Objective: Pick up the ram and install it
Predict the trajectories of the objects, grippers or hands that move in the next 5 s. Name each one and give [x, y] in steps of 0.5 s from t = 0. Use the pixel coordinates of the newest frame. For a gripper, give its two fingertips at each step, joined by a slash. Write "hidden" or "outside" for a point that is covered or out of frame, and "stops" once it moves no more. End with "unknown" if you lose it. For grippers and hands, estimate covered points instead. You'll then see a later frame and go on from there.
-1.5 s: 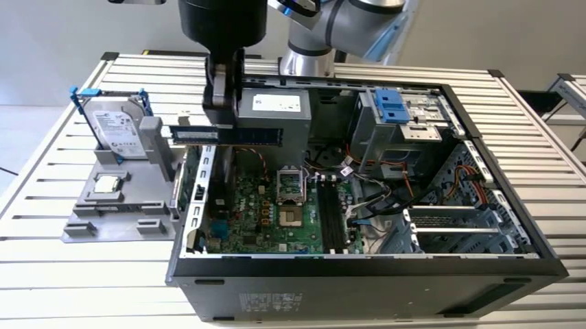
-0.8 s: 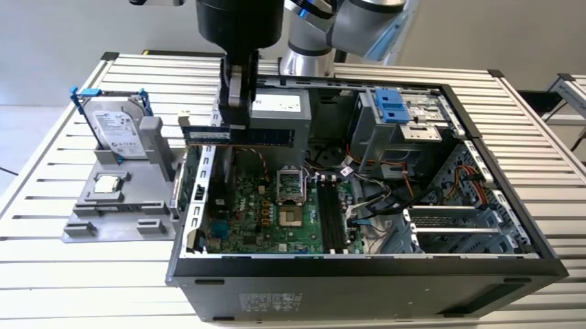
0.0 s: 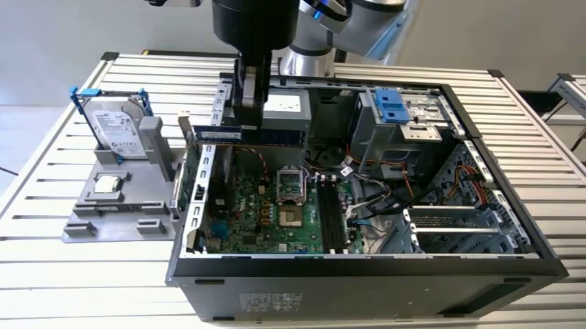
blue RAM stick: [249, 137] [255, 137] [260, 137] [266, 137] [272, 137] [280, 138] [287, 138] [294, 139] [302, 139] [308, 140] [314, 140]
gripper: [253, 138]/[253, 138] [259, 138]/[259, 138] [263, 138]/[263, 138] [269, 139]/[269, 139] [277, 139]/[277, 139] [285, 139]/[285, 139] [292, 140]/[292, 140] [299, 140]/[299, 140] [305, 140]/[305, 140] [311, 141]/[311, 141] [317, 141]/[317, 141]

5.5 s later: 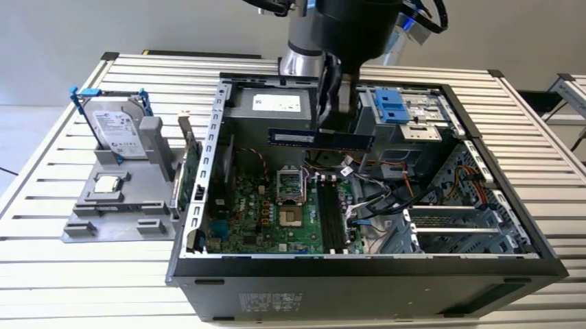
blue RAM stick: [320, 140] [326, 140] [331, 140] [336, 141] [341, 141] [346, 141] [351, 141] [356, 141] [360, 141] stops
gripper: [323, 141]/[323, 141] [328, 142]/[328, 142] [333, 142]/[333, 142] [338, 142]/[338, 142] [346, 142]/[346, 142] [350, 142]/[350, 142] [354, 142]/[354, 142] [358, 142]/[358, 142] [362, 142]/[362, 142] stops

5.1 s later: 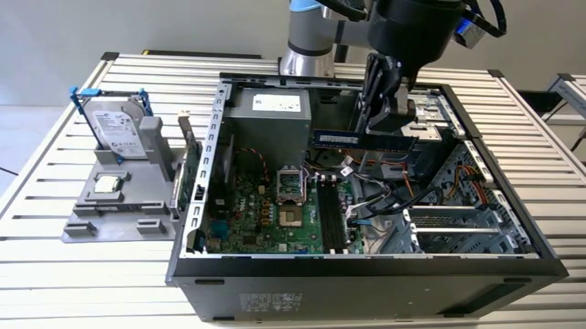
blue RAM stick: [364, 141] [367, 141] [370, 141] [373, 141] stops

